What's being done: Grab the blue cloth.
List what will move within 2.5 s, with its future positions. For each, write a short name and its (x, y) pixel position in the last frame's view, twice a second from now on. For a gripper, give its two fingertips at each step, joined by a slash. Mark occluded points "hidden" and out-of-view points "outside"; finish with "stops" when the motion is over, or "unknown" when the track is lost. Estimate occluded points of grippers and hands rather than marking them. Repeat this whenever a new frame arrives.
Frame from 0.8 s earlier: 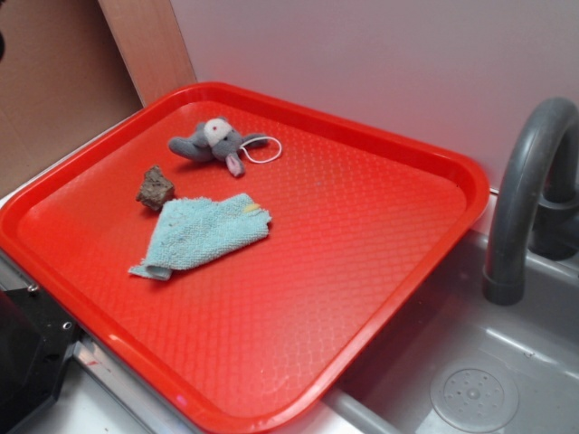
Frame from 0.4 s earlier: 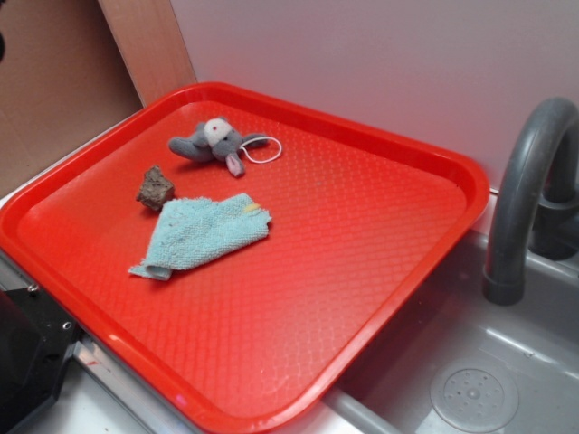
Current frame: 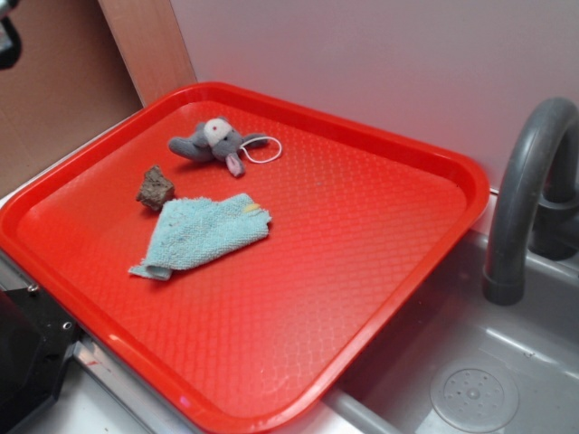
light blue cloth: (201, 233) (201, 233) (201, 233) (200, 237) (195, 239) (181, 213)
robot's right gripper: outside/(4, 67) (46, 112)/(95, 123) (123, 190)/(174, 211) (182, 239)/(230, 261) (186, 268)/(220, 286) (177, 244)/(194, 255)

